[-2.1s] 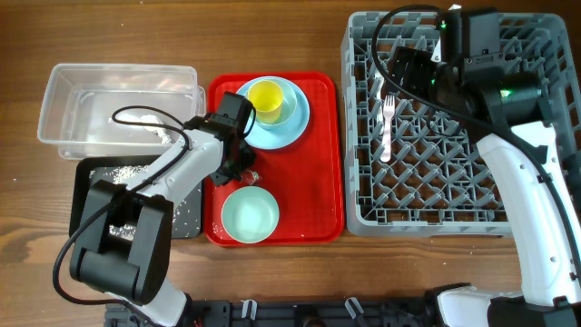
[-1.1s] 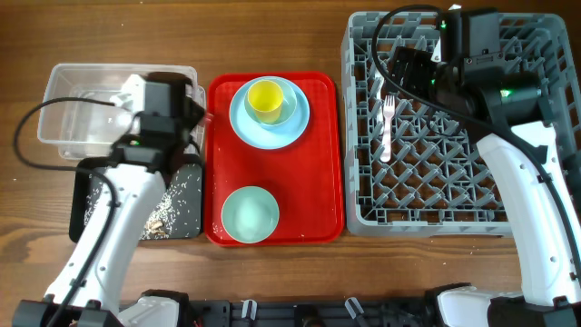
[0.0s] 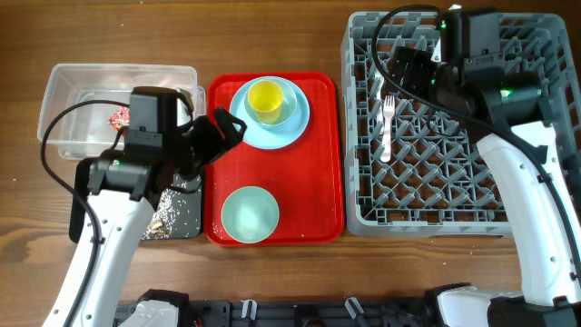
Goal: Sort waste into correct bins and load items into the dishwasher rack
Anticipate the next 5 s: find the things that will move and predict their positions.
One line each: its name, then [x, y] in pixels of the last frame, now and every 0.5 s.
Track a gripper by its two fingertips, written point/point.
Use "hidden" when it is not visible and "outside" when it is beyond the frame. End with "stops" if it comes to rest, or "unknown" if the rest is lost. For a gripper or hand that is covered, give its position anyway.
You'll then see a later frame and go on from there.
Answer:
robot's left gripper: [209, 151]/[243, 125] [136, 147]/[164, 109] [68, 175]/[81, 127] stops
robot's right gripper: [393, 65]/[444, 75] [393, 65]/[444, 75] [354, 57]/[361, 57] [249, 84]/[260, 76] [228, 105]/[242, 94] [248, 106]/[259, 97] [258, 105]/[267, 98] [264, 114]/[270, 110] [261, 112]/[269, 106] [260, 104]/[268, 97] [262, 107]/[271, 101]

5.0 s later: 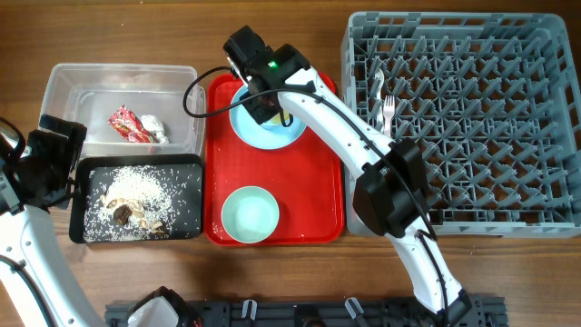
yellow cup: [275, 103] [275, 103] [277, 103] [279, 103] [354, 1] [392, 15] [389, 28] [388, 58] stops
robot's right gripper: [262, 107]/[271, 101] [266, 112]/[273, 106] [266, 114]/[274, 108] [270, 112]/[270, 112] outside [401, 13]/[401, 13] [388, 47]/[388, 48] [424, 68]/[425, 69] [427, 24]/[429, 24] [401, 30]/[402, 30] [394, 48]/[394, 48]

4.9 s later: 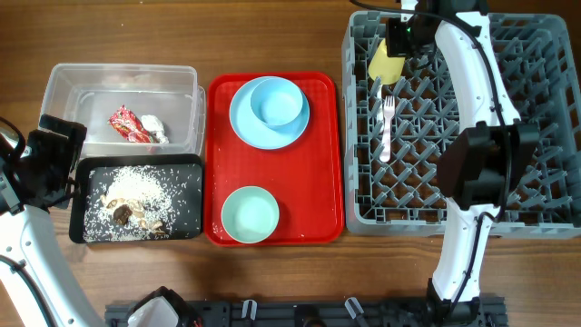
robot's right gripper: [394, 48]/[394, 47] [393, 49]/[394, 49] [398, 41]/[399, 41] [291, 69]/[295, 67] [255, 131]/[265, 124] [250, 133]/[259, 125] [250, 105]/[260, 97] [265, 126]/[274, 119] [264, 129]/[270, 124] [263, 126]/[268, 121] [266, 122]/[267, 122]

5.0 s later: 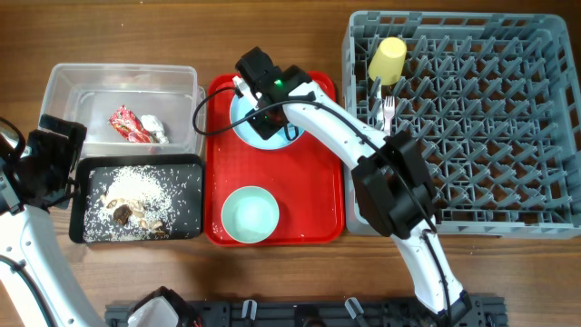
light blue bowl: [277, 106] [293, 45] [382, 80] [399, 105] [399, 125] [399, 146] [411, 159] [417, 163] stops
mint green bowl: [250, 214] [250, 214] [250, 214] [250, 214] [250, 214] [250, 214] [250, 214] [250, 214] [250, 214] [250, 214] [261, 202]
robot's right gripper: [266, 122]/[267, 122] [281, 56]/[282, 56] [402, 70]/[402, 70] [386, 126]/[386, 127] [408, 129]/[408, 129] [404, 141]/[404, 141] [439, 131]/[438, 137] [472, 114]/[477, 123] [306, 146]/[317, 141] [250, 234]/[252, 232] [275, 184]/[277, 182]

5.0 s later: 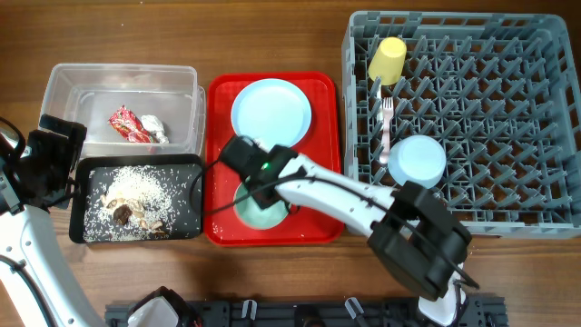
mint green bowl: [261, 202] [295, 166] [297, 168] [300, 173] [302, 177] [303, 178] [322, 144] [363, 67] [399, 72] [428, 79] [436, 78]
robot's right gripper: [275, 184]/[277, 182] [280, 151]/[287, 147] [273, 188]/[280, 183] [280, 193]/[283, 190] [281, 195]/[286, 191] [281, 195]/[285, 191] [277, 191]/[277, 190] [377, 61]/[378, 61] [415, 68]/[415, 69] [436, 74]/[436, 74] [445, 72]/[445, 72]

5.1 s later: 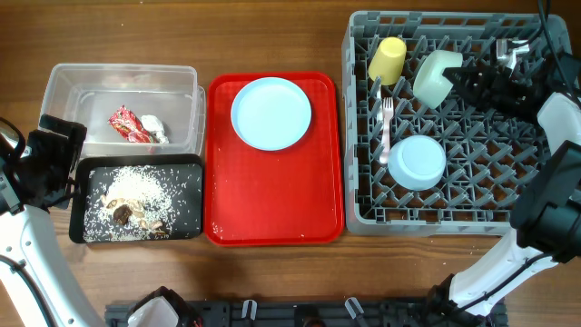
mint green bowl: [437, 78] [419, 75] [418, 77] [422, 81] [431, 88] stops
light blue plate: [271, 114] [271, 114] [271, 114] [271, 114] [271, 114] [271, 114] [271, 114] [271, 114] [277, 115] [290, 127] [283, 132]
robot's right gripper: [445, 72]/[445, 73] [426, 69]/[426, 69] [427, 70]/[427, 70] [431, 77]/[430, 79] [466, 95]/[472, 109] [411, 74]/[417, 76] [231, 135]/[242, 125] [245, 148]/[256, 138] [255, 149]/[260, 145] [258, 148]/[259, 148] [246, 158]/[246, 158]

